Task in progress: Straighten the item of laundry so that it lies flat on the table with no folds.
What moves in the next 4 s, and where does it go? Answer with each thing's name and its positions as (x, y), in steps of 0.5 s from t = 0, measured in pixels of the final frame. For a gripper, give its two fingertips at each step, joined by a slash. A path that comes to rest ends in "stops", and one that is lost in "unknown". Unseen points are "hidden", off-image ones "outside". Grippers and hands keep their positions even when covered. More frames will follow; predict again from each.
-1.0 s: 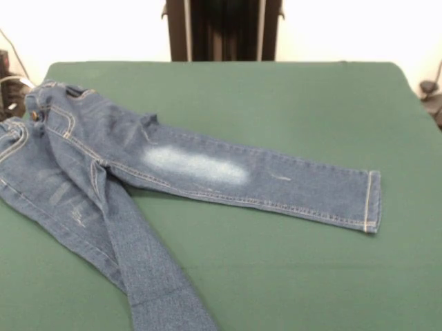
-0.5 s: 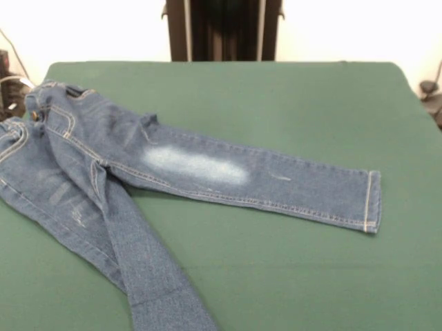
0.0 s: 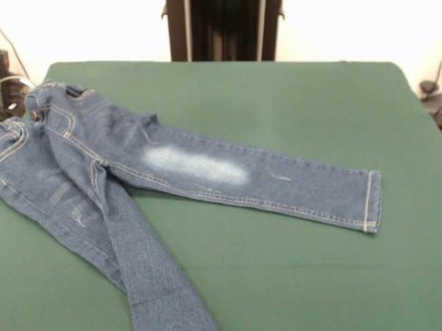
gripper: outside (307, 17)/(283, 19) (314, 25)/(291, 27) (314, 39)/(292, 41) (313, 61)/(291, 64) (313, 89)/(292, 94) (303, 109)/(281, 114) (301, 121)/(278, 128) (314, 132)/(291, 140)

